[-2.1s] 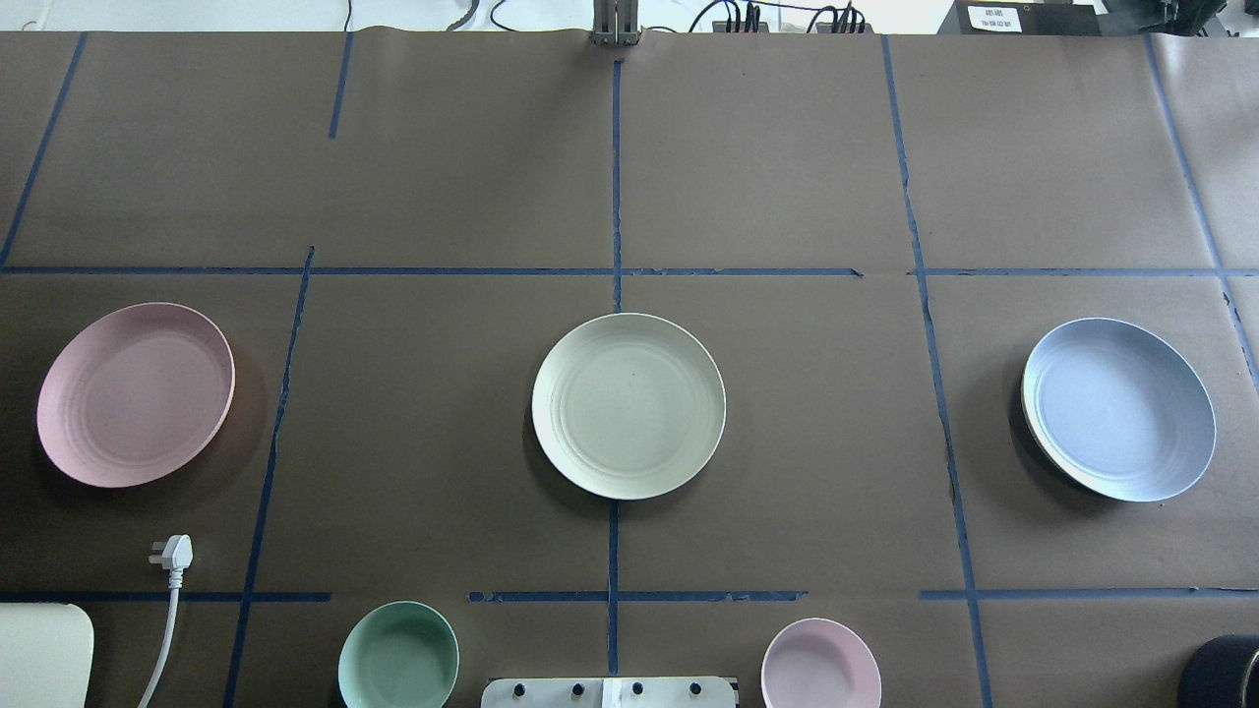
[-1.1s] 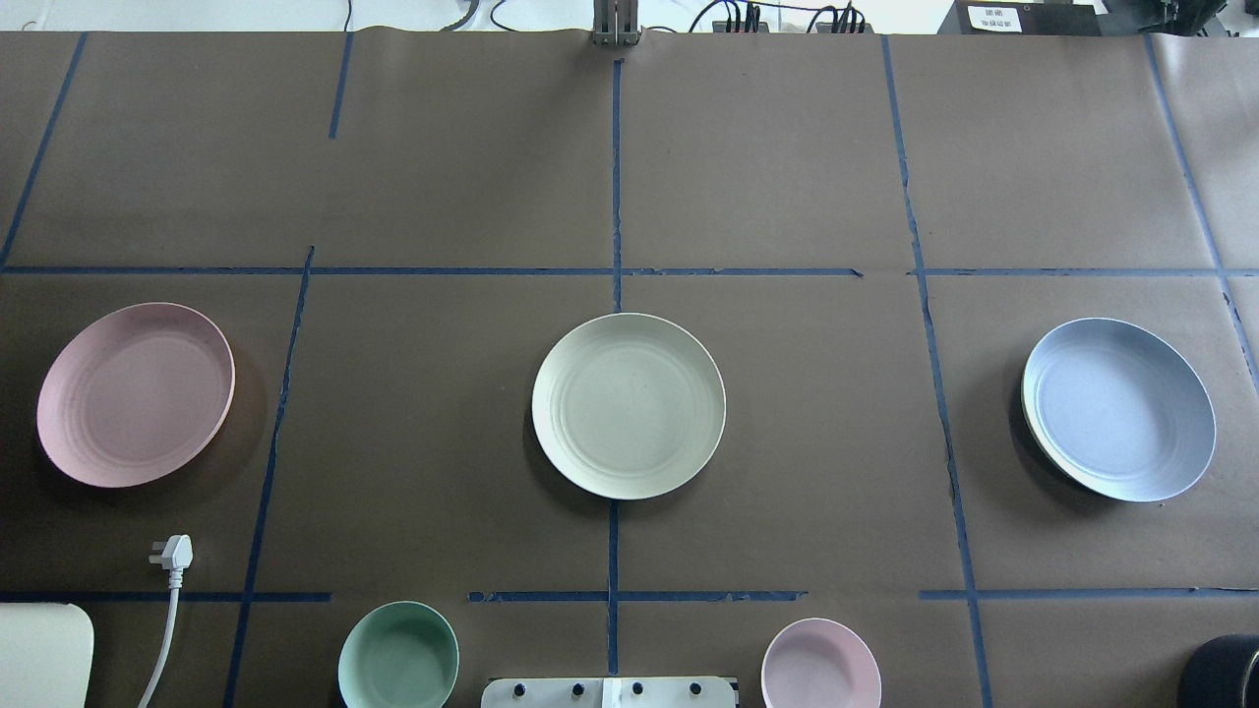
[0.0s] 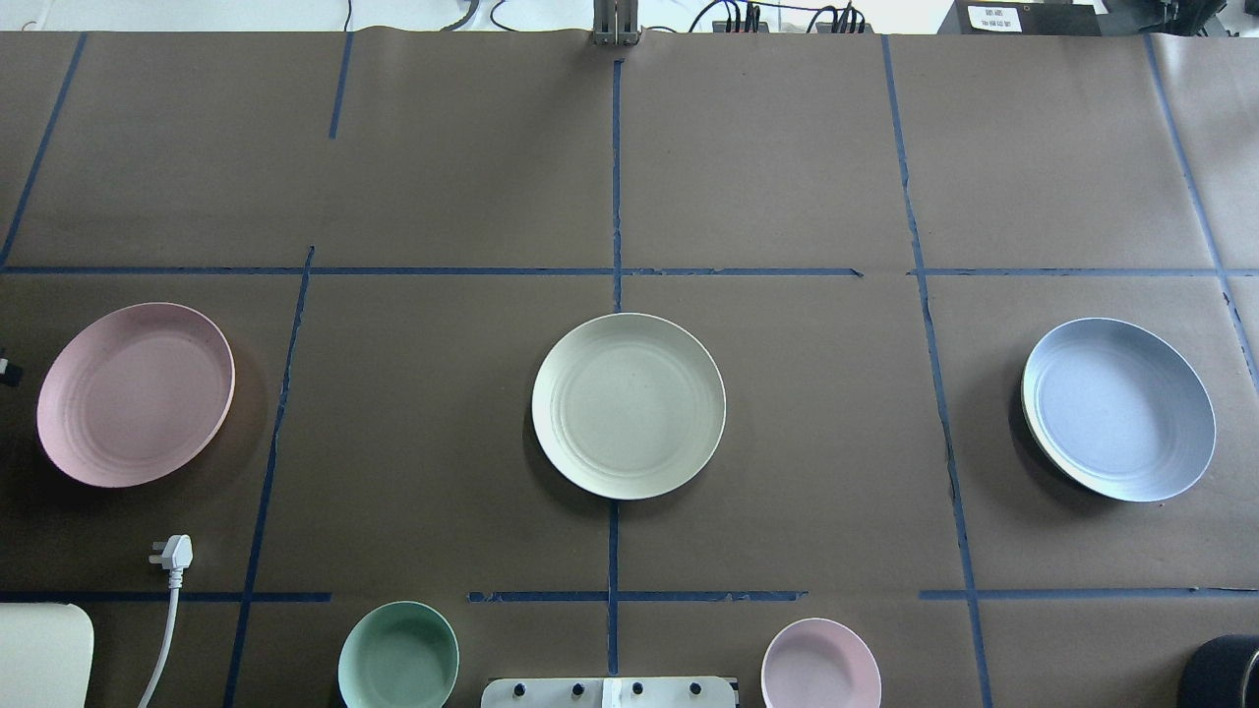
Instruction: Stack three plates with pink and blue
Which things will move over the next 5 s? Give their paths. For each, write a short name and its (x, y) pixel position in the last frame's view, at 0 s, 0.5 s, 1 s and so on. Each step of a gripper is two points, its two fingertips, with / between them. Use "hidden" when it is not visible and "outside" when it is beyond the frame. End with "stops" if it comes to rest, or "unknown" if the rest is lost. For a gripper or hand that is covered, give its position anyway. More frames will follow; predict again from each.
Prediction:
pink plate: (136, 393) (136, 393) (180, 369) (326, 313) (505, 350) (642, 424) (637, 413) (629, 403) stops
robot's left gripper: outside/(22, 378) (29, 390)/(90, 385) (86, 380)/(101, 379) (237, 305)/(239, 305) (477, 388)/(480, 388) (552, 431)/(555, 431) (546, 408)/(549, 407) (525, 398)/(566, 391) (512, 384)/(572, 372) stops
robot's right gripper: outside outside outside outside outside outside outside outside outside (1200, 373)/(1252, 357) (1166, 389)/(1218, 378)

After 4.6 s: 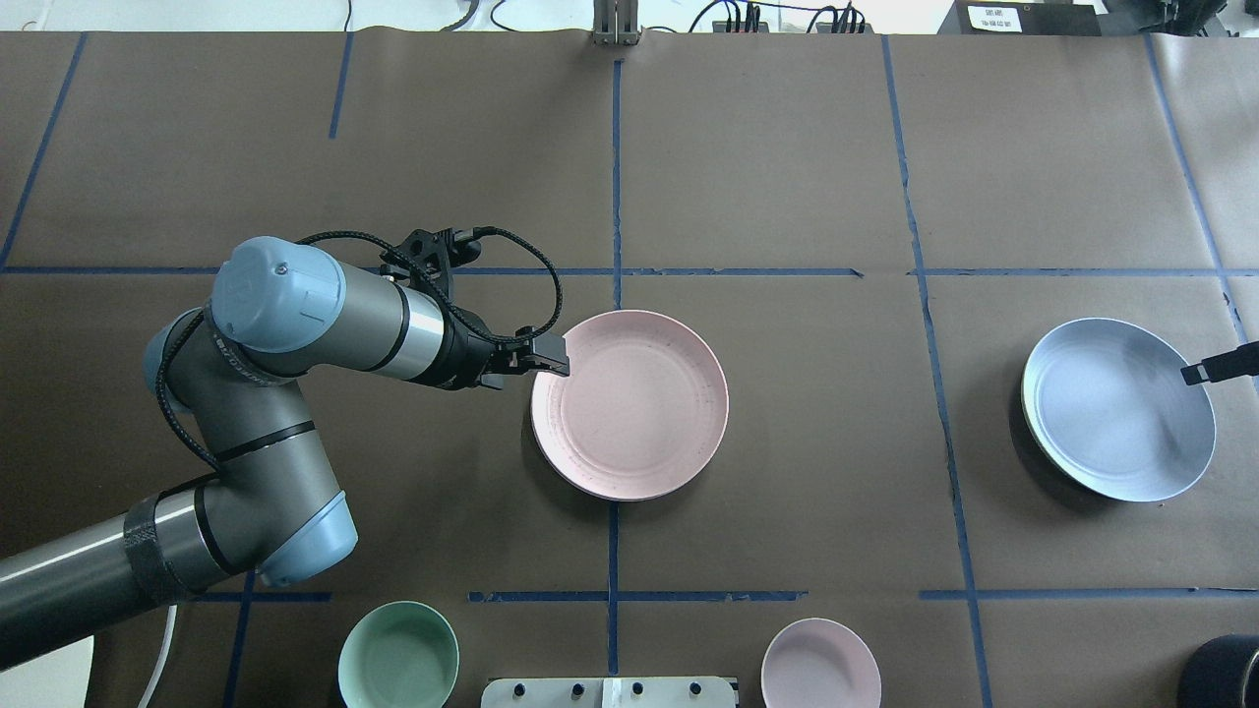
light blue plate: (1117, 409) (1117, 409) (1077, 393) (993, 370) (784, 353) (652, 385) (626, 413) (627, 401) stops
robot's left gripper: (509, 381)/(570, 369) (504, 382)/(565, 370) (503, 380)/(564, 368) (503, 375)/(563, 362) (498, 360)/(559, 347) (494, 350)/(555, 335) (492, 344)/(552, 329) (420, 330)/(478, 314) (198, 271)/(256, 268) outside outside
robot's right gripper: (1185, 377)/(1237, 364) (1165, 390)/(1214, 379) (1169, 382)/(1175, 381) (1078, 343)/(1080, 343) (869, 343)/(871, 344) (741, 382)/(744, 383) (716, 401)/(742, 404) (828, 330)/(896, 340) (1110, 296)/(1173, 289) outside outside

